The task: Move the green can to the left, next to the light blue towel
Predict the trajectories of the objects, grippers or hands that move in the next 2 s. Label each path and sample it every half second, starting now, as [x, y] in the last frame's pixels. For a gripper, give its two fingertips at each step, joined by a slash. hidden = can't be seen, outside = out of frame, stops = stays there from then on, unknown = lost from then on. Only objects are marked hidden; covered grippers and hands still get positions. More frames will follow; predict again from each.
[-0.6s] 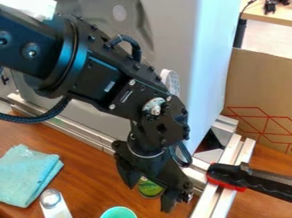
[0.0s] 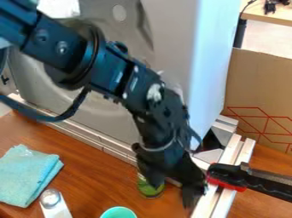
green can: [150, 179] [131, 174] [111, 168] [72, 158] [71, 157]
black robot gripper: [156, 188]/[188, 208] [141, 181]/[172, 196] [126, 175]/[157, 185] [74, 154]/[105, 160] [55, 151]/[85, 155]

